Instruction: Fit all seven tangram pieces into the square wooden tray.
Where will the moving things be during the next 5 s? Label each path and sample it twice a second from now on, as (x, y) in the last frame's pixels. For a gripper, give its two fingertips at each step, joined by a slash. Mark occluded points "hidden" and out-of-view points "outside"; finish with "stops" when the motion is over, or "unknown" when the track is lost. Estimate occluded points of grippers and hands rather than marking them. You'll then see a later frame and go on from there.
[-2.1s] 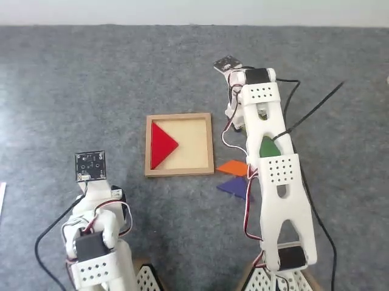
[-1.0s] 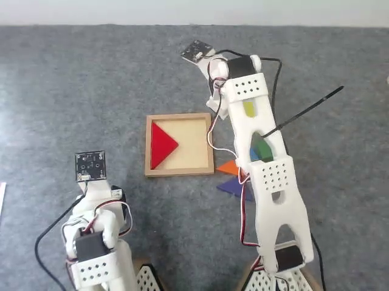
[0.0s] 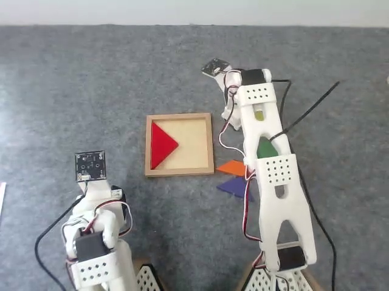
large yellow triangle: (255, 121) (255, 121) (253, 122) (251, 121) (250, 121) (250, 121) (249, 121) (249, 122) (244, 123) stops
right gripper: (242, 122)/(256, 108) (243, 122)/(257, 109) (242, 121)/(257, 109) (238, 119)/(254, 107) (236, 119)/(252, 107) (238, 122)/(253, 110) (238, 122)/(252, 110) (236, 118)/(250, 105) (232, 119)/(245, 104) (224, 124)/(236, 110) (228, 124)/(241, 110)

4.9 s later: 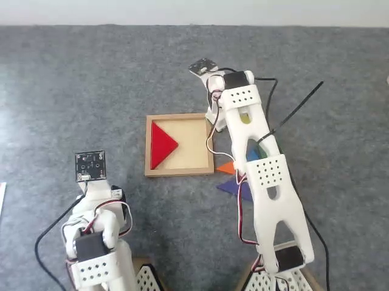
large yellow triangle: (243, 122) (242, 124) (246, 126) (251, 126) (253, 126) (251, 127) (251, 126) (251, 124) (251, 122) (251, 122) (245, 122)
right gripper: (228, 125)/(241, 110) (227, 122)/(242, 109) (233, 126)/(246, 112) (244, 131)/(253, 115) (249, 134)/(255, 116) (244, 135)/(249, 116) (245, 133)/(251, 116) (246, 130)/(251, 115) (245, 127)/(250, 113) (245, 127)/(251, 113) (239, 128)/(244, 113)

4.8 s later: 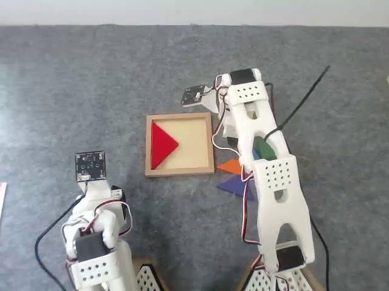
large yellow triangle: (252, 123) (235, 119) (217, 116) (194, 122) (184, 128) (178, 127) stops
right gripper: (246, 129)/(251, 115) (228, 126)/(233, 111) (211, 123)/(214, 108) (189, 129)/(191, 114) (182, 136)/(183, 121) (183, 137)/(185, 114) (193, 130)/(199, 110) (212, 145)/(221, 127) (232, 169)/(242, 153) (231, 173)/(240, 159) (231, 172)/(239, 162)

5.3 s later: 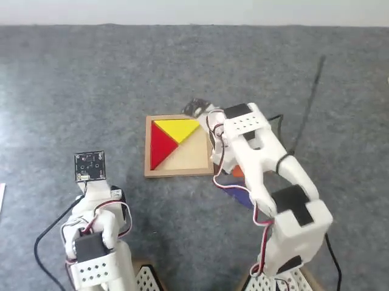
orange parallelogram: (236, 165) (210, 149) (201, 144) (202, 149) stops
right gripper: (231, 169)/(239, 160) (203, 150)/(213, 144) (192, 146)/(202, 139) (192, 151)/(202, 143) (190, 151)/(202, 142) (191, 154)/(202, 144) (191, 156)/(202, 147) (190, 158)/(201, 149) (192, 160)/(202, 150) (192, 160)/(202, 150) (195, 154)/(205, 145)

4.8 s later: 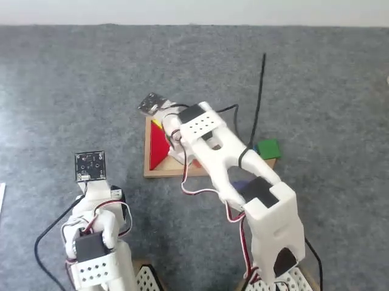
orange parallelogram: (202, 155) (205, 146) (204, 141) (205, 141) (204, 141) (201, 141) (200, 138) (201, 136) stops
right gripper: (192, 158)/(202, 149) (199, 148)/(210, 140) (198, 142)/(209, 136) (200, 140)/(212, 134) (193, 142)/(207, 133) (195, 145)/(208, 134) (190, 150)/(203, 139) (194, 150)/(206, 139) (207, 146)/(220, 135) (244, 147)/(257, 138) (250, 177)/(263, 168)

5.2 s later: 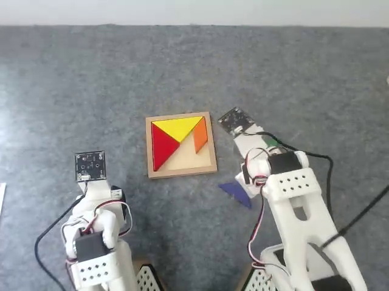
right gripper: (252, 186)/(266, 176) (268, 171)/(284, 164) (248, 188)/(262, 178) (233, 202)/(244, 190) (233, 202)/(246, 187) (234, 204)/(248, 184) (231, 202)/(246, 182) (230, 201)/(246, 180) (230, 200)/(246, 180) (231, 199)/(246, 180) (232, 195)/(244, 179)

